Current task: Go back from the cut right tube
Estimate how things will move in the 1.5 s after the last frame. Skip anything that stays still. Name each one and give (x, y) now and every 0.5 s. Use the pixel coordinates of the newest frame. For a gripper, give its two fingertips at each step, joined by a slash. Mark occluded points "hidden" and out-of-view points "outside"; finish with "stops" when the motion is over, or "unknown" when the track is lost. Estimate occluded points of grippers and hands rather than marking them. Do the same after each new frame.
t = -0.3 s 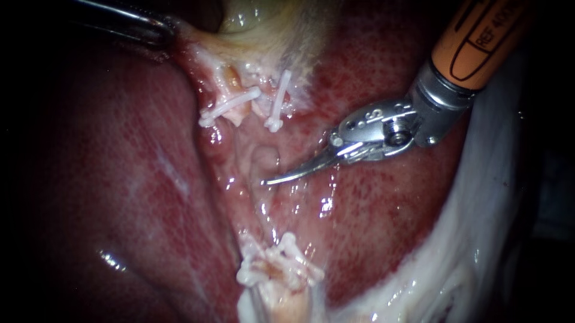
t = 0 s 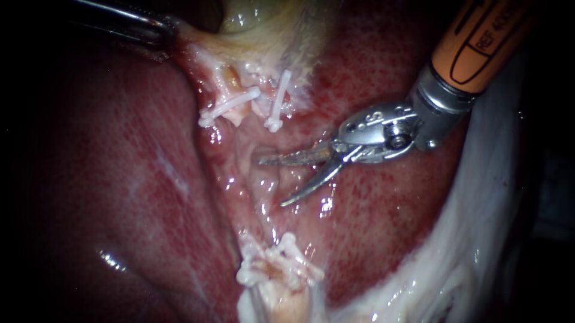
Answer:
gallbladder with clipped tube stumps: (255, 50) (255, 50) (261, 56) (267, 61)
left gripper (grasping forceps): (181, 30)/(175, 48) (181, 30)/(175, 48) (191, 43)/(185, 60) (201, 56)/(194, 73)
right gripper (curved scissors): (258, 161)/(281, 205) (279, 169)/(296, 214) (321, 165)/(332, 215) (363, 161)/(367, 216)

